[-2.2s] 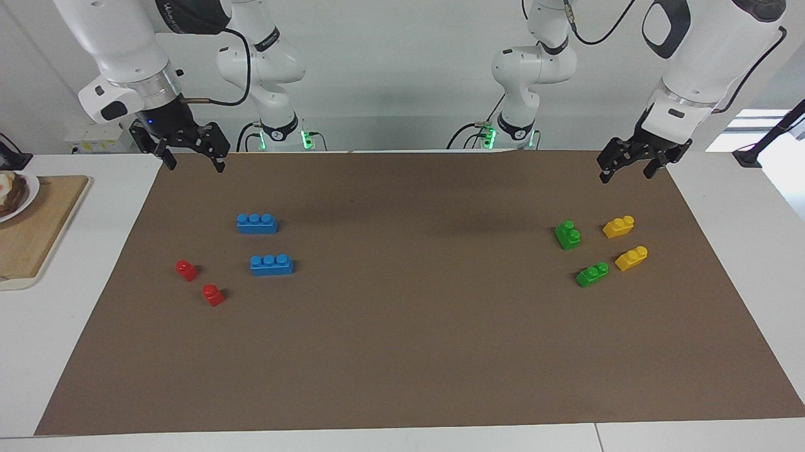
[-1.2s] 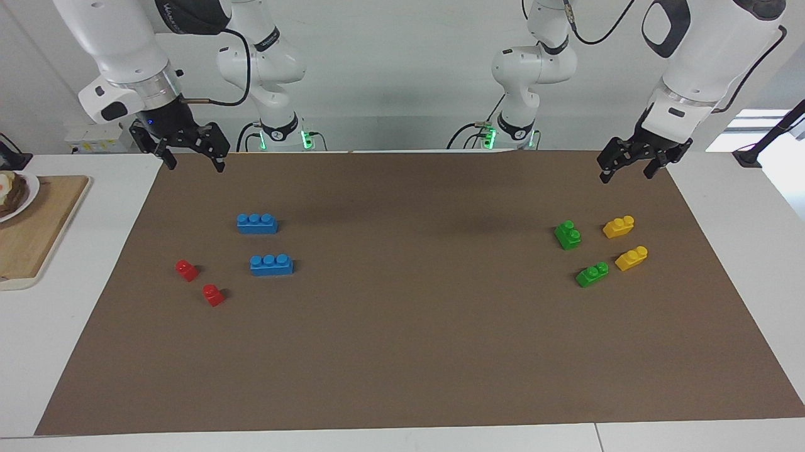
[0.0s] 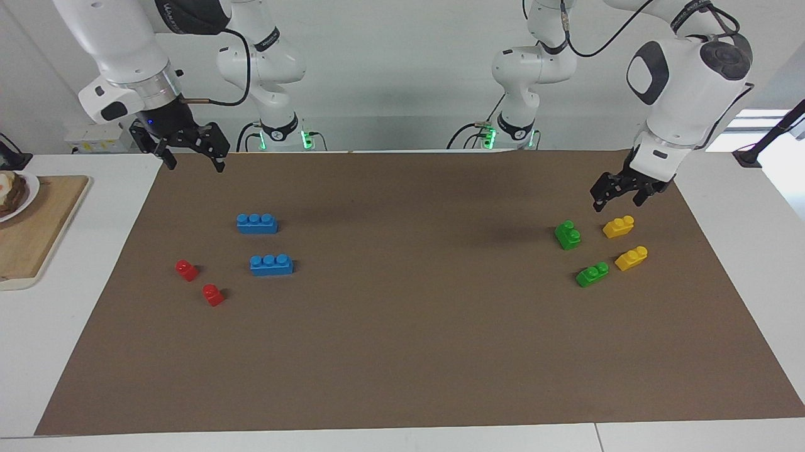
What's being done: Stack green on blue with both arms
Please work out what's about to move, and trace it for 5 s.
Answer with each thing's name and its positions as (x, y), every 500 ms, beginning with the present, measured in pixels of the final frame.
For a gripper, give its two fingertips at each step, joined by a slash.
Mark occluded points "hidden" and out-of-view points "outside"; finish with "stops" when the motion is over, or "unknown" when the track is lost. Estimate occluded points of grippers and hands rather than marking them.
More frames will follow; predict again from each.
robot's left gripper: (600, 208)/(637, 202) (595, 212)/(630, 207) (586, 218)/(621, 213) (575, 229)/(608, 224) (565, 228)/(596, 223) (559, 232)/(588, 225) (555, 234)/(582, 228) (554, 234)/(577, 229) (560, 235)/(570, 232) (568, 229)/(577, 224) (548, 230)/(554, 222)
robot's right gripper: (175, 166)/(220, 169) (175, 166)/(220, 169) (175, 166)/(220, 169) (175, 166)/(220, 169) (175, 166)/(220, 169) (168, 166)/(213, 169) (182, 171)/(212, 185) (218, 195)/(227, 224) (240, 225)/(238, 257) (244, 240)/(241, 272) (256, 246)/(252, 275)

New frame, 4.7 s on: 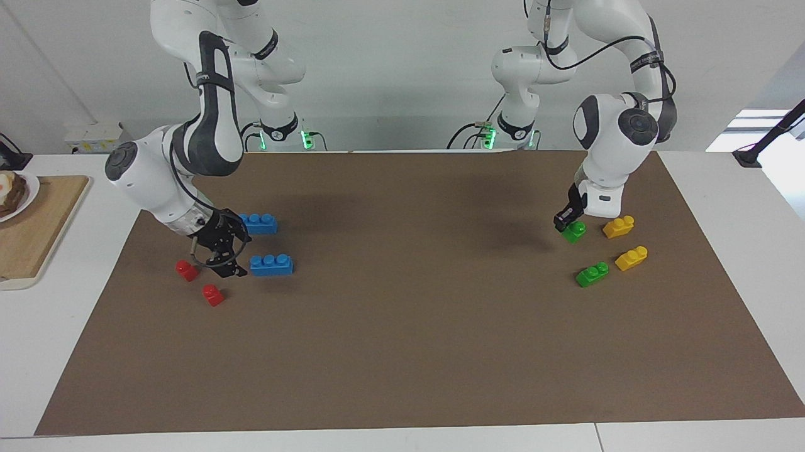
blue toy brick: (272, 265) (272, 265) (272, 265) (272, 265) (273, 266) (322, 261) (397, 239) (429, 240) (431, 248) (430, 250) (427, 252)
green toy brick: (572, 230) (558, 229) (547, 229) (531, 230) (528, 231) (529, 231) (531, 232) (532, 232) (519, 234) (488, 236) (459, 237)
robot's left gripper: (561, 229)/(570, 223) (540, 231)/(545, 222) (536, 232)/(539, 223) (522, 236)/(524, 226) (521, 238)/(520, 228) (521, 239)/(520, 228) (522, 239)/(521, 229) (528, 240)/(526, 230) (524, 242)/(519, 232) (478, 250)/(474, 239) (450, 244)/(447, 234)
robot's right gripper: (248, 243)/(244, 274) (260, 246)/(256, 275) (261, 252)/(258, 281) (262, 257)/(259, 280) (258, 267)/(257, 277) (312, 262)/(312, 274) (399, 235)/(401, 246) (417, 239)/(417, 249) (420, 244)/(420, 255) (417, 248)/(417, 258) (415, 250)/(414, 260)

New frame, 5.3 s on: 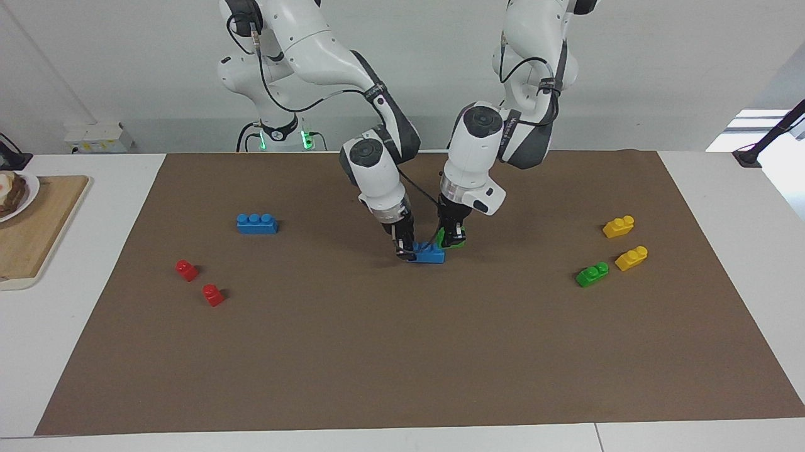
green toy brick: (450, 237) (438, 241) (434, 242) (435, 240) (435, 240) (435, 241) stops
robot's left gripper: (446, 246)/(442, 236) (433, 251)/(430, 241) (428, 251)/(425, 241) (429, 250)/(426, 241) (429, 249)/(427, 239) (429, 249)/(427, 239) (428, 252)/(427, 242) (437, 258)/(435, 244) (467, 272)/(460, 243) (511, 256)/(505, 225) (564, 229)/(570, 200)
robot's right gripper: (414, 250)/(414, 260) (414, 250)/(414, 260) (414, 250)/(414, 260) (414, 250)/(414, 260) (414, 250)/(414, 260) (414, 251)/(414, 260) (415, 251)/(415, 260) (414, 251)/(414, 261) (408, 245)/(408, 269) (401, 243)/(399, 271) (352, 235)/(357, 263)

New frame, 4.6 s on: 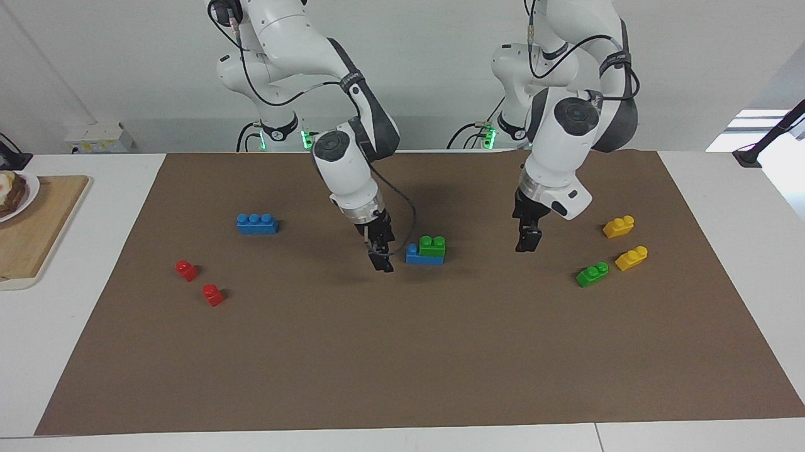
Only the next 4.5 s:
robot's left gripper: (521, 250)/(517, 219) (572, 223)/(582, 195) (585, 203)/(611, 184) (592, 207)/(621, 190) (584, 190)/(619, 181) (586, 173)/(624, 166) (590, 182)/(628, 176) (591, 190)/(629, 184) stops
robot's right gripper: (391, 243)/(390, 271) (339, 232)/(348, 259) (282, 213)/(305, 230) (214, 180)/(252, 184) (187, 159)/(231, 162) (183, 158)/(228, 162) (177, 159)/(223, 163) (173, 160)/(218, 165) stops

